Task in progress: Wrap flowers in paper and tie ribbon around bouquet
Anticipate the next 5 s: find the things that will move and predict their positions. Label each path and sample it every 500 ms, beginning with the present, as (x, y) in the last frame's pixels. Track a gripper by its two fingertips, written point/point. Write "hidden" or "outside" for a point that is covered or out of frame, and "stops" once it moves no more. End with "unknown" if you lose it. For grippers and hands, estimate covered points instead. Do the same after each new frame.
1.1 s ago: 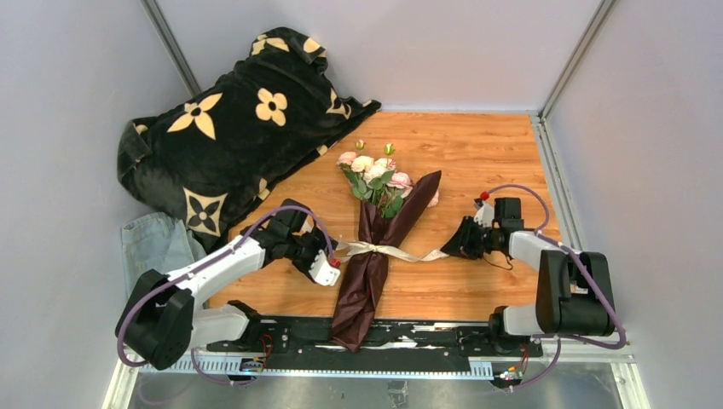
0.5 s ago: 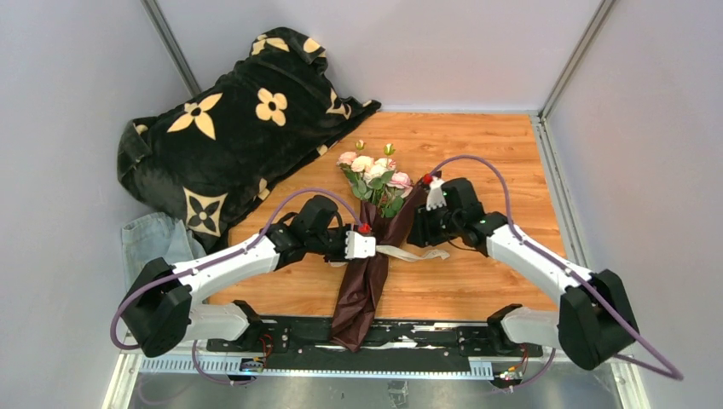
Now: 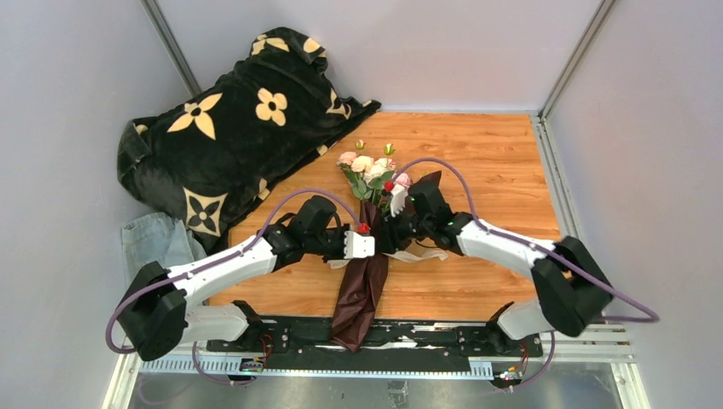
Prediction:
cream ribbon: (387, 255) (374, 249) (356, 248) (356, 249) (357, 254) (358, 259) (358, 262) (354, 262) (354, 261) (374, 265) (390, 269)
robot's left gripper: (355, 248)/(355, 248) (331, 267)/(331, 267) (311, 294)/(311, 294) (314, 292)/(295, 307) (335, 236)/(330, 264) (343, 246)/(340, 262) (338, 256)/(338, 256) (322, 224)/(322, 224) (318, 225)/(318, 225) (352, 265)/(352, 265) (397, 228)/(390, 248)
robot's right gripper: (372, 248)/(376, 245) (369, 241)/(374, 237) (391, 251)/(404, 236) (403, 271)/(418, 258) (395, 259)/(409, 246) (400, 256)/(401, 256) (403, 264)/(403, 264) (401, 275)/(401, 275) (402, 280)/(402, 280) (400, 253)/(412, 249) (441, 217)/(457, 215)

